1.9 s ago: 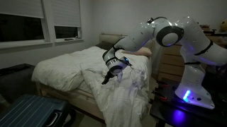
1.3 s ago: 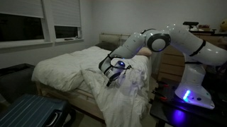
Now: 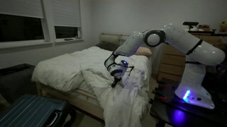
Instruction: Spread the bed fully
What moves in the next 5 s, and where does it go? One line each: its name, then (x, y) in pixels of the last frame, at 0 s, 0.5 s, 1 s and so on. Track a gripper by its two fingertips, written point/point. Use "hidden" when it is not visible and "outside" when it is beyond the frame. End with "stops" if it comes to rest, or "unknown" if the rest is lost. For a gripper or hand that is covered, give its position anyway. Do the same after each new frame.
gripper: (115, 86)/(114, 87) (111, 84)/(110, 84) (104, 83)/(104, 84) (108, 87)/(108, 88) (115, 87)/(115, 88) (119, 87)/(119, 88) (111, 97)/(114, 104) (102, 83)/(103, 90) (102, 79)/(102, 85) (101, 81)/(100, 88) (99, 81)/(98, 88)

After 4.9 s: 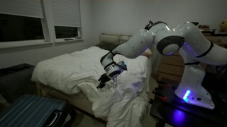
gripper: (99, 81)/(98, 88) (98, 80)/(97, 87) (100, 83)/(98, 90) (101, 82)/(99, 89) (104, 81)/(102, 88) (104, 83)/(103, 87) (104, 86)/(104, 86) (102, 83)/(102, 83) (98, 82)/(98, 82) (97, 82)/(97, 83) (96, 79)/(96, 79)

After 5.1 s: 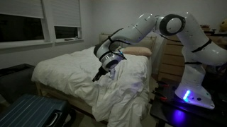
gripper: (94, 80)/(94, 81) (92, 80)/(90, 85) (99, 72)/(97, 77) (113, 70)/(110, 75) (119, 67)/(116, 71) (119, 68)/(117, 72) (119, 68)/(117, 72) (119, 68)/(117, 72) (119, 69)/(117, 73) (125, 75)/(122, 79) (121, 75)/(120, 80)

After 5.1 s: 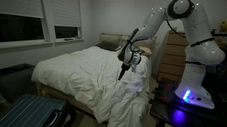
gripper: (121, 75)/(119, 80) (121, 79)/(121, 83) (122, 80)/(124, 84) (122, 80)/(124, 84) (124, 78)/(128, 82) (127, 81)/(132, 84) (128, 82)/(131, 85) (129, 84)/(129, 85) (135, 83)/(135, 83) (140, 79)/(141, 79) (143, 78)/(143, 78)

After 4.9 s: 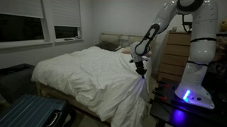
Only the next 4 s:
gripper: (143, 78)/(143, 79) (145, 75)/(145, 75) (149, 74)/(149, 74) (148, 78)/(148, 78) (147, 86)/(147, 86) (146, 89)/(146, 89) (142, 88)/(144, 90) (134, 81)/(136, 84) (129, 79)/(129, 83)

